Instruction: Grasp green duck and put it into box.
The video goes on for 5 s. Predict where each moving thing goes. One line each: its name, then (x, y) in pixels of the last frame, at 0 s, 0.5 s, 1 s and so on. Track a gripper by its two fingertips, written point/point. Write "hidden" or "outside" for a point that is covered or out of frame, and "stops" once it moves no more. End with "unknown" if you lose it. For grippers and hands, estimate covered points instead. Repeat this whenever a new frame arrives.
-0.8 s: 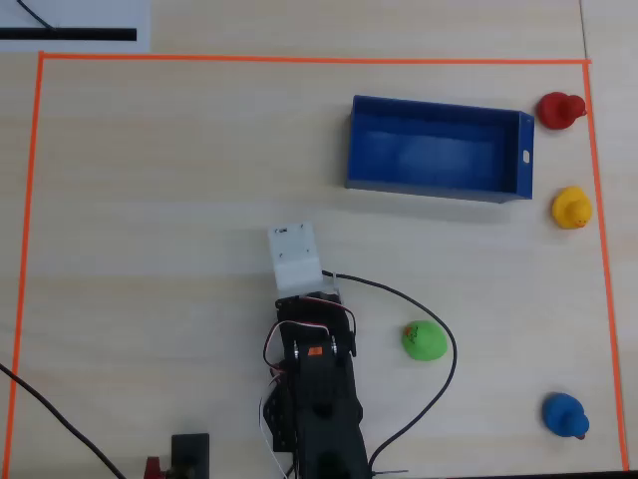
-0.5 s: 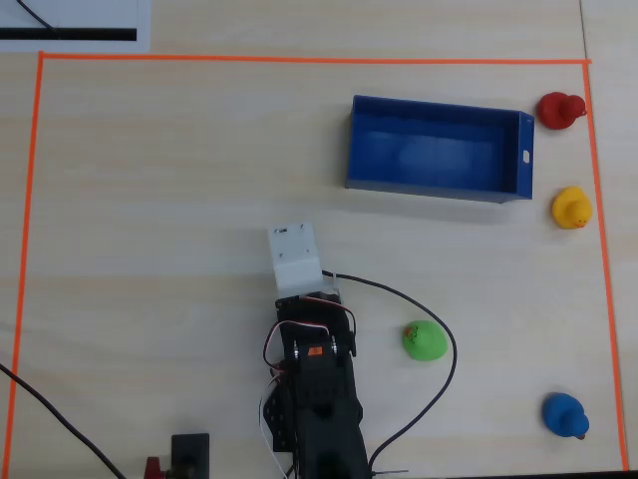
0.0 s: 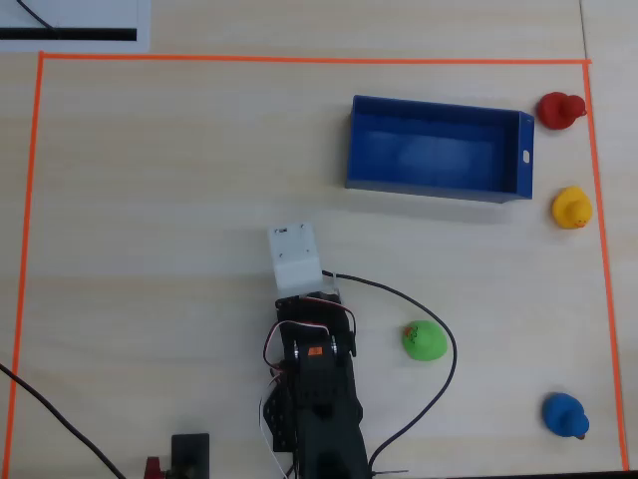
gripper: (308, 298)/(303, 298) (308, 298)/(303, 298) (308, 297)/(300, 299) (307, 300)/(307, 300) (363, 253)/(333, 249) (485, 324)/(447, 272) (434, 349)/(403, 300) (422, 363)/(393, 317) (431, 366)/(401, 320) (435, 361)/(405, 315) (439, 359)/(426, 342)

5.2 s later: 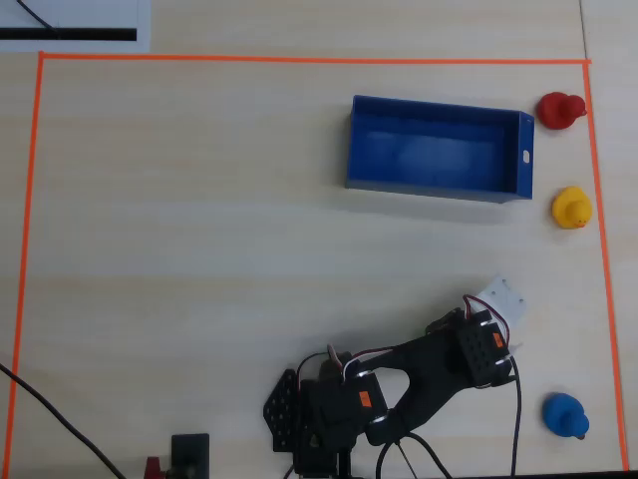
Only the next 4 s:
green rubber duck: hidden hidden (477, 122) hidden hidden hidden (466, 142) stops
gripper: (443, 357)/(437, 348) (479, 298)/(475, 291) (483, 116)/(477, 112) (466, 140)/(461, 137) (473, 143)/(460, 134) (482, 142)/(452, 120) (321, 166)/(321, 166) (307, 290)/(307, 290) (307, 299)/(307, 299)

